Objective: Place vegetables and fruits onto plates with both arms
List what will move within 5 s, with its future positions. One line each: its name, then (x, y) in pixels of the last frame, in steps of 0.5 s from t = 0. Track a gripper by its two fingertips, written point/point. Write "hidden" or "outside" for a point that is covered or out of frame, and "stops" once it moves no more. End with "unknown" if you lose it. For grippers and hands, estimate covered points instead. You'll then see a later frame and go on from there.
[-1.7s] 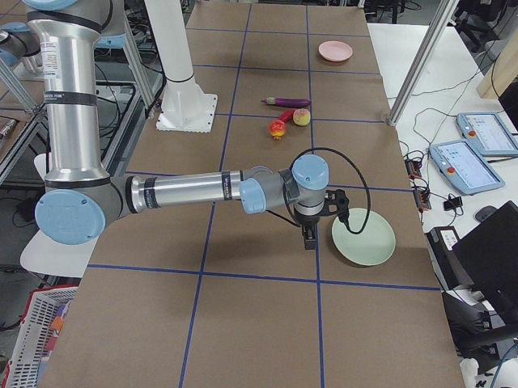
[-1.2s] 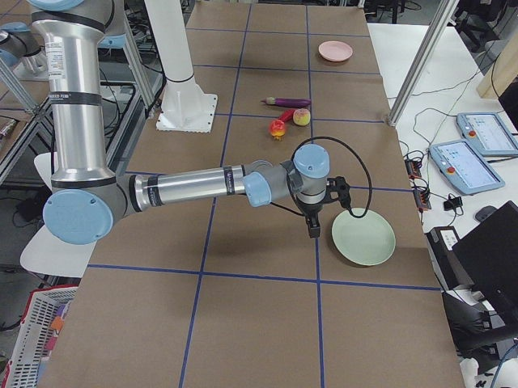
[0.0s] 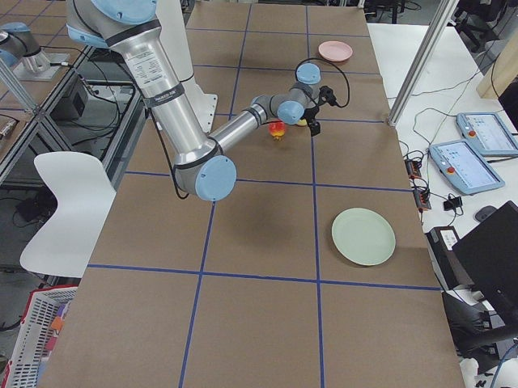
red pomegranate: (277, 129) (277, 129) (277, 129) (277, 129) (288, 122) (312, 132) (345, 161) (345, 187) (346, 213) (346, 240) (346, 241)
robot's right gripper: (304, 120)/(314, 135) (291, 109)/(298, 122) (282, 116)/(288, 127) (273, 124)/(279, 135) (276, 118)/(281, 128) (311, 123)/(318, 136) (347, 169)/(356, 185) (351, 217)/(359, 234) (352, 210)/(359, 230) (347, 156)/(358, 173) (318, 115)/(325, 130)

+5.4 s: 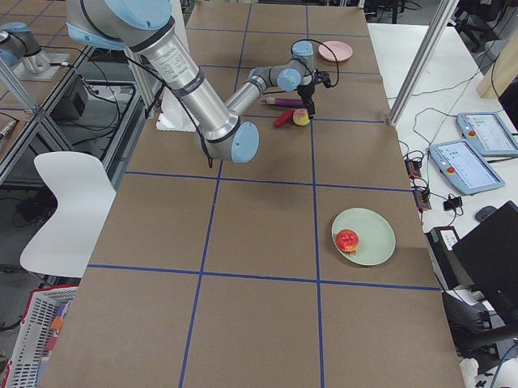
red pomegranate: (346, 241) (346, 241) (346, 241) (346, 241) (346, 241) (346, 241) (348, 243) (351, 247) (353, 250) stops
yellow-pink peach: (301, 117) (301, 117) (301, 117) (327, 126) (351, 142) (354, 193) (355, 223) (352, 225) stops
robot's left gripper: outside outside outside outside outside outside outside outside outside outside/(308, 6) (313, 37)/(312, 43)
robot's right gripper: (303, 106)/(308, 118) (299, 109)/(303, 119) (298, 114)/(301, 122) (319, 105)/(323, 114) (348, 134)/(356, 147) (353, 192)/(364, 207) (351, 219)/(362, 238) (361, 209)/(369, 231) (345, 213)/(351, 238) (306, 232)/(307, 260) (298, 237)/(299, 265)

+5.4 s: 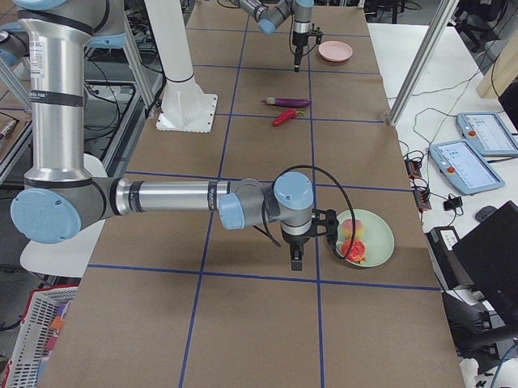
purple eggplant: (287, 102) (287, 102) (287, 101) (296, 94) (311, 81) (325, 68) (331, 59) (337, 49) stops
robot's left gripper: (299, 65)/(296, 72) (287, 89)/(287, 98) (287, 98)/(287, 105) (287, 100)/(287, 105) (298, 93)/(298, 97) (326, 66)/(325, 70) (340, 46)/(337, 49) (338, 43)/(333, 49) (342, 41)/(335, 50) (336, 58)/(333, 68) (313, 84)/(317, 93)

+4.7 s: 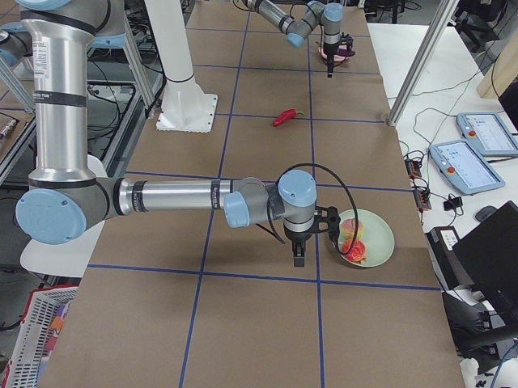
red chili pepper: (286, 116) (285, 116) (285, 116) (289, 111) (308, 86) (326, 62) (339, 43) (342, 39) (340, 43) stops
robot's left gripper: (329, 68)/(328, 78) (302, 94)/(307, 103) (283, 109)/(289, 119) (282, 114)/(285, 120) (298, 98)/(299, 102) (329, 66)/(328, 70) (342, 41)/(340, 45) (344, 38)/(341, 43) (347, 34)/(341, 44) (347, 22)/(342, 32) (334, 1)/(330, 10)

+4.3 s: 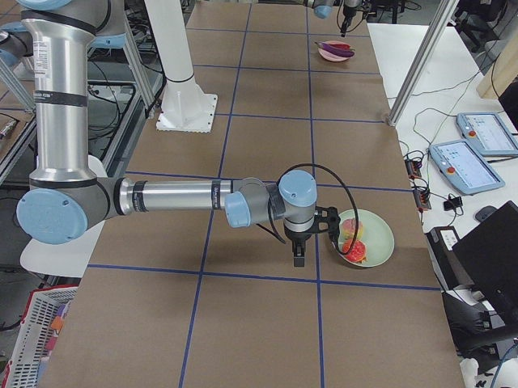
robot's left gripper: (347, 28)/(342, 38) (339, 7)/(336, 16) outside outside outside outside stops

